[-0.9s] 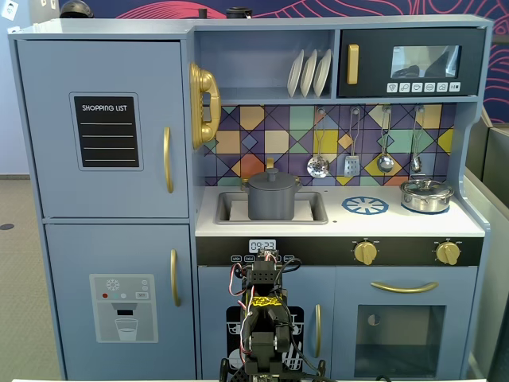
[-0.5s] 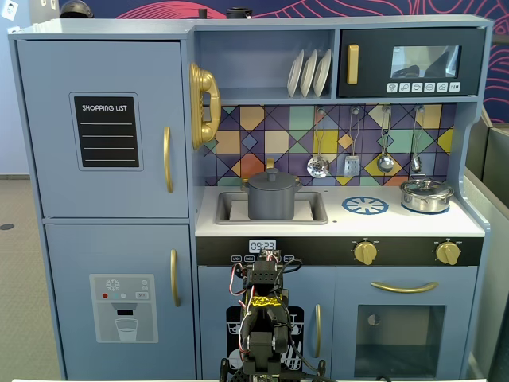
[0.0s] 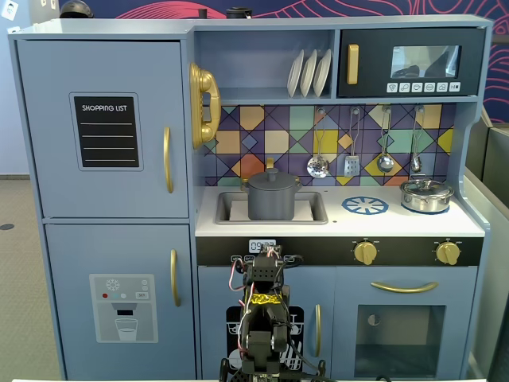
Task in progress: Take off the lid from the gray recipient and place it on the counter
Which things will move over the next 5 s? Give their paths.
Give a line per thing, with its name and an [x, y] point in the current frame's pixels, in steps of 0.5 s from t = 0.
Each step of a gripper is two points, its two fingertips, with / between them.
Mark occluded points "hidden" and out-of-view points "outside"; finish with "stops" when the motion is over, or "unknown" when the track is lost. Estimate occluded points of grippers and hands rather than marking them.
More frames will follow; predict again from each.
gray pot lid: [272, 180] [272, 180] [272, 180] [272, 180] [272, 180] [272, 180] [274, 176] [297, 174] [346, 198] [352, 210] [355, 215]
black robot gripper: [262, 269]/[273, 269] [259, 216]/[275, 216] [256, 173]/[277, 173] [258, 172]/[278, 172] [259, 171]/[279, 171] [266, 171]/[278, 171] [270, 167]/[279, 168] [293, 164]/[301, 165] [341, 187]/[350, 190] [349, 200]/[357, 203] [351, 204]/[364, 209]

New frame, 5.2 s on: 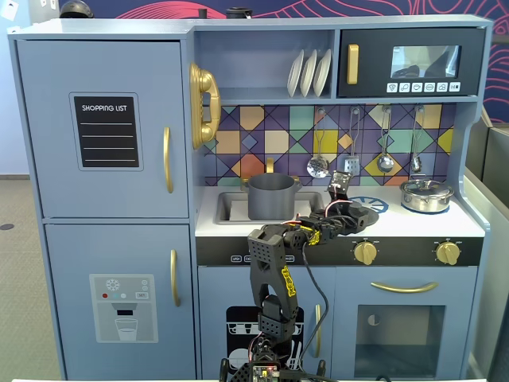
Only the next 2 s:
black robot gripper: [350, 203]/[367, 210] [325, 196]/[345, 201] [283, 219]/[298, 223] [264, 269]/[271, 269] [265, 277]/[270, 277]

